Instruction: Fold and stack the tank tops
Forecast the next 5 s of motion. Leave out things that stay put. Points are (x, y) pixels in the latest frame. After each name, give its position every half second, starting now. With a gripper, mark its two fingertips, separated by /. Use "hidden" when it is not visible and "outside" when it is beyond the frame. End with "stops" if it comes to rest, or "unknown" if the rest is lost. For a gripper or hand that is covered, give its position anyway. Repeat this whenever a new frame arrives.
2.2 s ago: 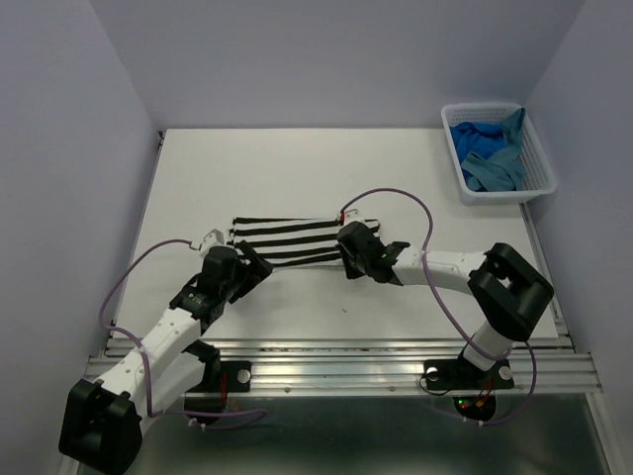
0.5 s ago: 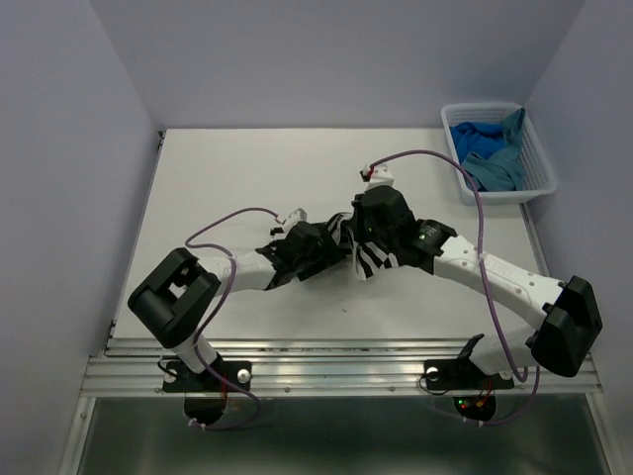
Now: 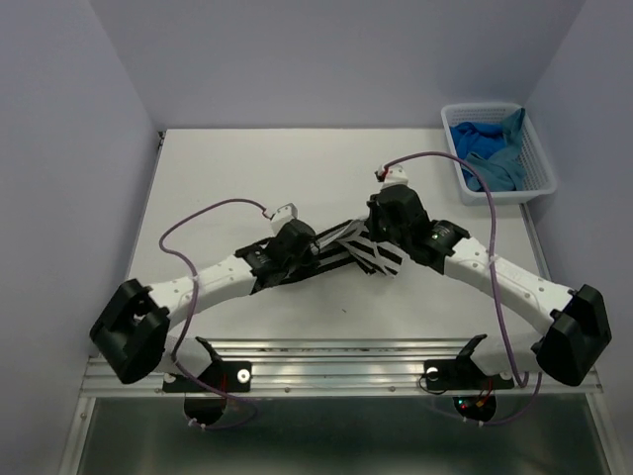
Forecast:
black-and-white striped tank top: (334, 249) (318, 247) (318, 201) (354, 170) (358, 210) (337, 250) (324, 252) (324, 248) (327, 233) (346, 208) (348, 206)
robot's left gripper: (316, 261)/(316, 261) (302, 205)/(302, 205) (296, 133)/(296, 133) (310, 166)/(310, 166) (318, 145)/(318, 145) (281, 189)/(299, 174) (262, 142)/(287, 131) (285, 180)/(310, 173) (237, 193)/(260, 179) (239, 234)/(263, 218) (240, 189)/(265, 176)
robot's right gripper: (367, 222)/(368, 222) (384, 188)/(385, 188) (388, 122)/(390, 122) (436, 106)/(438, 105) (436, 93)/(438, 92) (349, 141)/(363, 134) (360, 178)/(391, 173) (351, 289)/(378, 289) (361, 246)/(389, 249) (386, 199)/(413, 192) (380, 218)/(411, 212)

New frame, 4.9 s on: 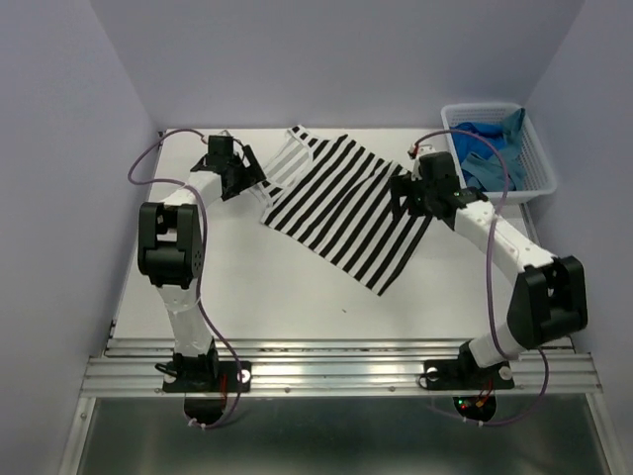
black-and-white striped tank top: (348, 206) (348, 206) (332, 212) (322, 217) stops
robot's left gripper: (240, 192)/(264, 179) (251, 180)/(251, 180) (215, 209)/(215, 209) (204, 230)/(227, 212) (238, 266)/(260, 247) (251, 261)/(259, 255) (255, 261)/(255, 261) (250, 266)/(250, 266) (253, 236)/(253, 236) (266, 206)/(266, 206) (275, 198)/(275, 198)
robot's right gripper: (390, 210)/(421, 205) (345, 283)/(372, 270) (346, 294)/(373, 283) (352, 285)/(380, 274) (372, 297)/(404, 293) (376, 300)/(406, 297) (381, 297)/(382, 297) (383, 315)/(383, 315) (384, 290)/(384, 290) (396, 265)/(396, 265) (403, 249)/(403, 249)

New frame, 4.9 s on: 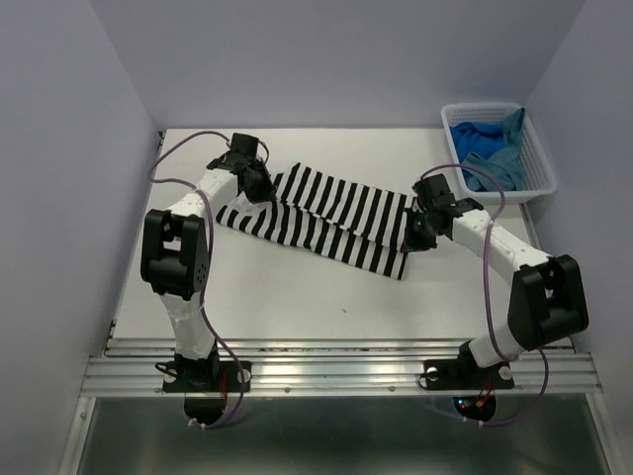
black-and-white striped tank top: (318, 219) (320, 219) (320, 219) (319, 219) (313, 233) (314, 237) stops
robot's left gripper: (274, 198)/(274, 198) (267, 199)/(285, 191) (251, 207)/(278, 195) (235, 218)/(259, 202) (224, 250)/(248, 232) (226, 187)/(253, 170) (261, 177)/(287, 170) (275, 186)/(289, 183) (282, 187)/(282, 187) stops
robot's right gripper: (403, 250)/(403, 250) (400, 244)/(411, 246) (379, 237)/(407, 241) (361, 261)/(386, 263) (375, 285)/(402, 288) (379, 231)/(409, 235) (386, 202)/(416, 208) (390, 205)/(419, 211) (388, 199)/(414, 205) (400, 204)/(405, 205) (404, 205)/(404, 205)

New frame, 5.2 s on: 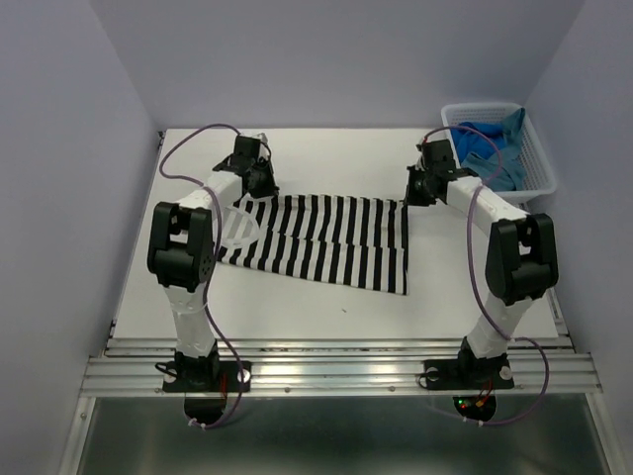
black-and-white striped tank top: (315, 241) (316, 254) (321, 263) (321, 269) (319, 275) (315, 278) (313, 279) (312, 274) (313, 261) (318, 249) (320, 247)
robot's left gripper: (278, 193)/(278, 193) (267, 217)/(267, 217) (262, 240)/(262, 240) (261, 248)/(261, 248) (263, 268)/(263, 268) (249, 280)/(274, 265) (231, 272)/(258, 254) (223, 268)/(247, 249) (236, 225)/(261, 209) (290, 182)/(314, 171) (302, 169)/(327, 162)
robot's right gripper: (406, 203)/(406, 203) (413, 221)/(413, 221) (412, 246)/(412, 246) (414, 259)/(414, 259) (412, 278)/(413, 278) (403, 283)/(423, 291) (377, 275)/(403, 279) (369, 283)/(398, 285) (356, 298)/(383, 295) (319, 341)/(341, 326) (313, 338)/(335, 319)

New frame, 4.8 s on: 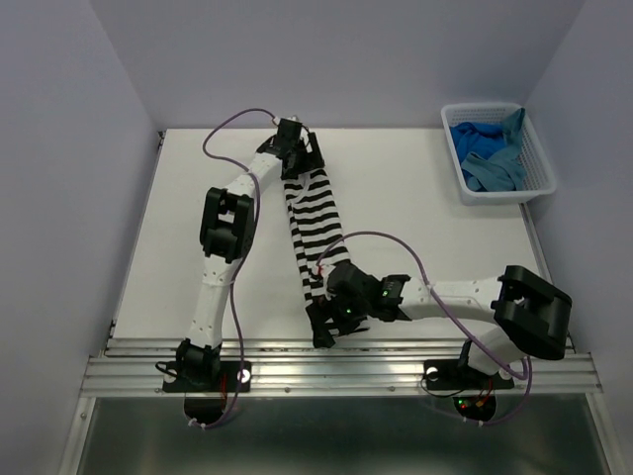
black-and-white striped tank top: (320, 247) (320, 247) (320, 247) (320, 247) (321, 250) (321, 256) (319, 259) (317, 245) (316, 230) (316, 218) (316, 216)
robot's left gripper: (298, 175)/(322, 166) (305, 152)/(331, 146) (290, 243)/(318, 236) (266, 287)/(293, 272) (260, 288)/(287, 272) (256, 289)/(283, 273) (253, 289)/(281, 272) (250, 275)/(278, 259) (241, 258)/(271, 243) (240, 249)/(269, 235) (285, 186)/(310, 175)
robot's right gripper: (313, 347)/(335, 330) (321, 317)/(348, 301) (349, 322)/(373, 305) (342, 340)/(350, 305) (342, 342)/(345, 314) (338, 337)/(338, 332) (327, 337)/(328, 335) (325, 288)/(325, 286) (328, 247)/(328, 246) (321, 227)/(321, 226) (330, 272)/(330, 270)

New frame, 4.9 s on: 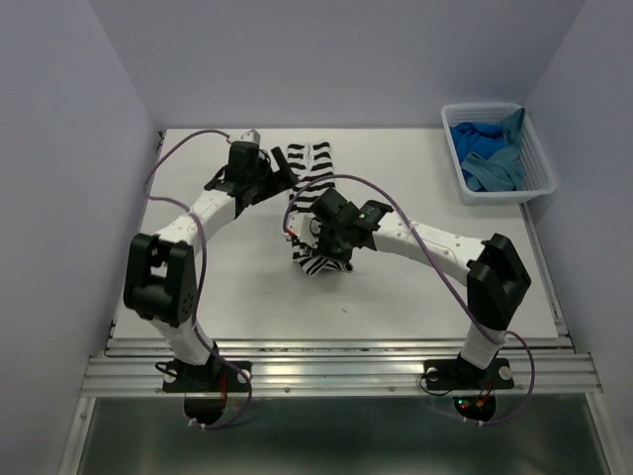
black-and-white striped tank top: (315, 209) (318, 244) (319, 245) (316, 235) (315, 230) (315, 226) stops
robot's left gripper: (273, 192)/(299, 180) (307, 185)/(332, 181) (308, 194)/(332, 189) (309, 196)/(333, 191) (309, 194)/(333, 190) (309, 193)/(333, 189) (310, 194)/(334, 189) (310, 194)/(334, 189) (310, 193)/(334, 188) (304, 184)/(330, 180) (262, 219)/(291, 210)
robot's right gripper: (329, 262)/(330, 261) (327, 313)/(327, 311) (331, 312)/(331, 311) (324, 274)/(324, 272) (325, 241)/(325, 240) (324, 233)/(324, 232) (321, 227)/(321, 225) (319, 226)/(319, 224) (319, 237)/(322, 207) (323, 227)/(340, 196) (308, 288)/(316, 255)

